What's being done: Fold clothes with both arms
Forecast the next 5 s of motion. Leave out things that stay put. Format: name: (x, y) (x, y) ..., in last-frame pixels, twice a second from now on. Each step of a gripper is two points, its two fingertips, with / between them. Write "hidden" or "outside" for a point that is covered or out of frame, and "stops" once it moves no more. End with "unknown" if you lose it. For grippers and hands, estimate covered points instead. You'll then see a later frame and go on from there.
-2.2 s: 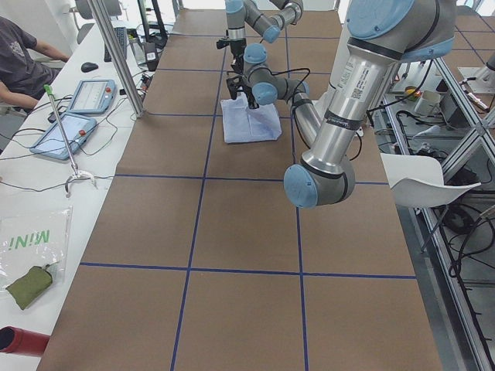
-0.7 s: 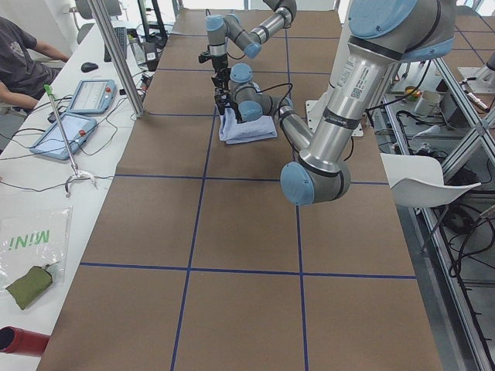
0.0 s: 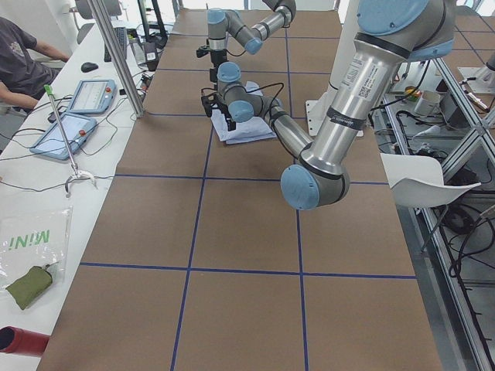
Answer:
robot's left gripper: (230, 131)/(224, 115) (216, 145)/(214, 128) (188, 171)/(194, 153) (173, 210)/(186, 190) (181, 258)/(196, 234) (193, 281)/(204, 254) (201, 285)/(208, 257) (210, 274)/(213, 246) (214, 272)/(217, 244) stops
robot's right gripper: (217, 90)/(225, 84) (207, 75)/(212, 69) (203, 47)/(205, 39) (215, 23)/(214, 16) (232, 12)/(230, 6) (238, 9)/(237, 3) (240, 7)/(239, 0) (240, 7)/(241, 1) (244, 3)/outside (252, 3)/outside (253, 5)/outside

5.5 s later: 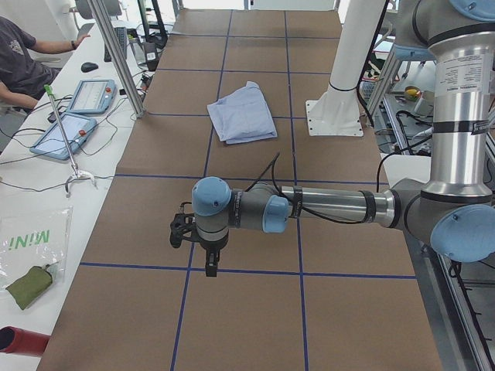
robot's left gripper: (213, 271)/(216, 243) (213, 271)/(217, 243) (213, 271)/(217, 243) (213, 271)/(217, 243) (213, 271)/(217, 243) (214, 272)/(218, 244) (221, 274)/(224, 246) (224, 269)/(226, 241) stops

